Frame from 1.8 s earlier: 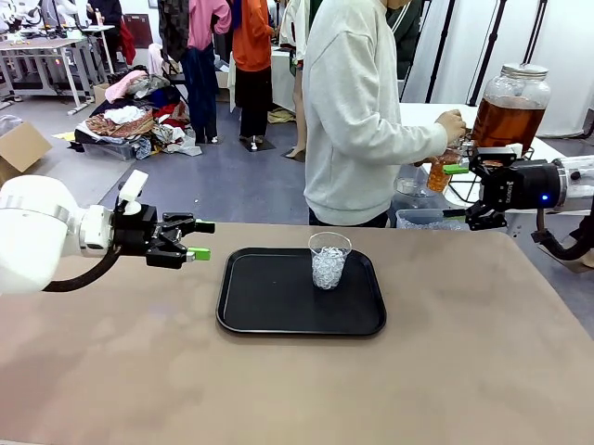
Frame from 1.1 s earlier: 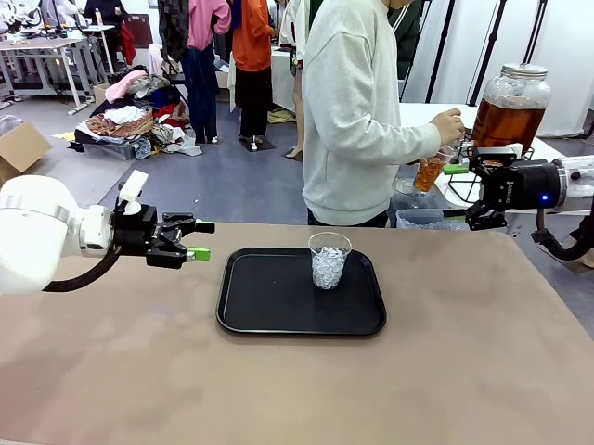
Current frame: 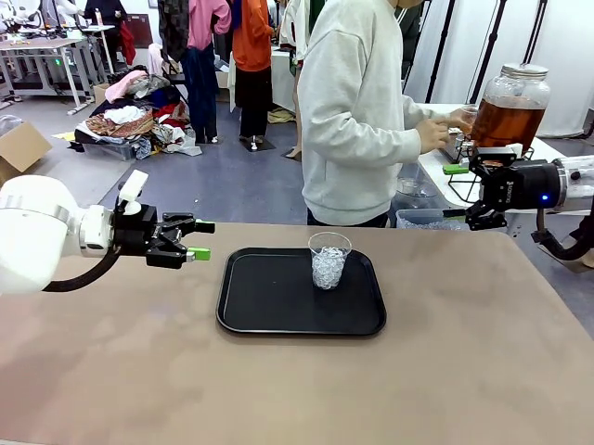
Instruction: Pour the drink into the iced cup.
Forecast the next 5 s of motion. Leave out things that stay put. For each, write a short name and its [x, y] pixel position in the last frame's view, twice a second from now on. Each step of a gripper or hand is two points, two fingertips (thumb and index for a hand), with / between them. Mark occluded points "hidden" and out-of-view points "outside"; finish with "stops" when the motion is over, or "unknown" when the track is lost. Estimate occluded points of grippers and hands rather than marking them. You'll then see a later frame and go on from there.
hand on the left: [445, 125]/[450, 121] [440, 129]/[446, 127] [431, 138]/[438, 138] [380, 174]/[382, 177] [330, 209]/[326, 215] [293, 218]/[290, 223] [281, 222]/[278, 228] [263, 223]/[258, 231] [257, 225]/[253, 233] outside outside
hand on the right: [463, 123]/[475, 115] [471, 129]/[481, 122] [470, 129]/[476, 114] [439, 159]/[445, 152] [409, 188]/[413, 190] [388, 210]/[392, 216] [382, 221]/[385, 226] [377, 200]/[382, 205] [365, 188]/[362, 197] [342, 197]/[337, 224] [332, 200]/[329, 230]

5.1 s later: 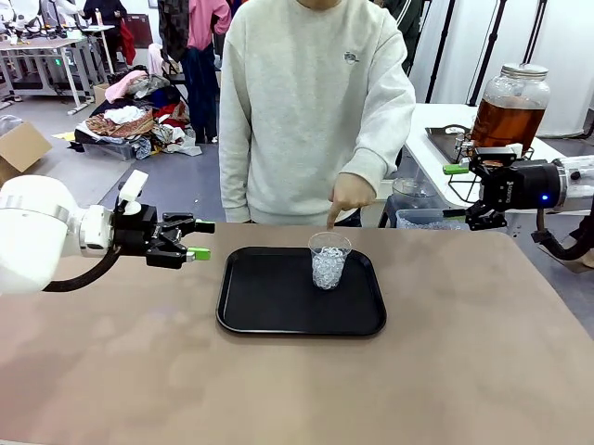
robot's right gripper: [444, 214]/[444, 171] [444, 214]/[444, 171] [444, 210]/[445, 170] [446, 200]/[450, 177] [446, 202]/[450, 183] [442, 201]/[447, 187] [416, 219]/[424, 229] [405, 220]/[409, 237] [406, 221]/[411, 238] [393, 226]/[398, 247] [375, 235]/[383, 256]

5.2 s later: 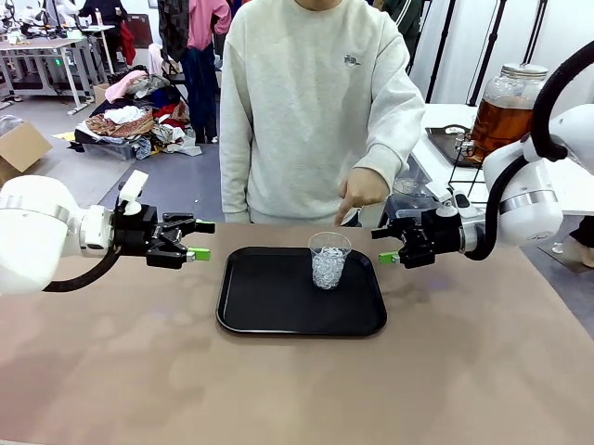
hand on the right: [340, 195]/[336, 226] [338, 197]/[334, 229] [336, 197]/[333, 229] [334, 197]/[331, 229] [334, 197]/[331, 229] [347, 179]/[349, 193] [357, 201]/[361, 209] [363, 222]/[367, 229] stops
robot's right gripper: [374, 235]/[381, 257] [374, 236]/[381, 257] [365, 241]/[371, 262] [353, 242]/[359, 263] [346, 245]/[352, 267] [341, 246]/[348, 268] [335, 251]/[343, 273] [330, 251]/[337, 273] [322, 254]/[330, 276] [317, 254]/[324, 276] [311, 254]/[317, 273]

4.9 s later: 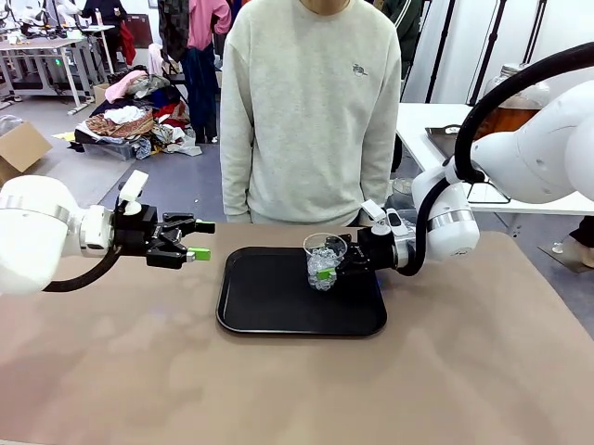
clear plastic cup with ice: [324, 261] [322, 262] [333, 241] [344, 219] [355, 197] stops
hand on the right: [360, 222]/[365, 229] [361, 222]/[366, 229] [362, 219]/[367, 226] [364, 216]/[369, 223] [365, 212]/[370, 220] [339, 132]/[361, 133] [326, 165]/[374, 165] [327, 181]/[375, 185] stops
robot's right gripper: [312, 254]/[319, 274] [310, 255]/[315, 271] [320, 233]/[326, 248] [337, 193]/[345, 205] stops

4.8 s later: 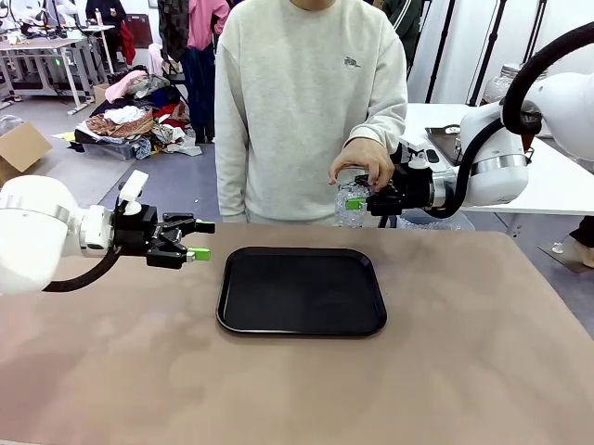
clear plastic cup with ice: [354, 197] [355, 197] [352, 195] [350, 192] [348, 190] [346, 191] [353, 174] [371, 159] [402, 156] [425, 160] [439, 167]
hand on the left: outside outside outside outside outside outside outside [332, 187]/[333, 195] [411, 143]/[418, 148] [436, 138]/[443, 141] [455, 133]/[460, 132]
hand on the right: [331, 183]/[371, 184] [332, 183]/[371, 183] [330, 180]/[368, 178] [328, 177]/[364, 174] [326, 174]/[361, 171] [325, 174]/[358, 171] [336, 155]/[364, 153] [357, 139]/[381, 138] [386, 136]/[409, 136] [409, 142]/[429, 141] [426, 157]/[441, 154]
robot's right gripper: [340, 191]/[347, 203] [340, 190]/[348, 204] [354, 192]/[364, 208] [372, 198]/[382, 214] [390, 216]/[399, 235] [392, 220]/[402, 241] stops

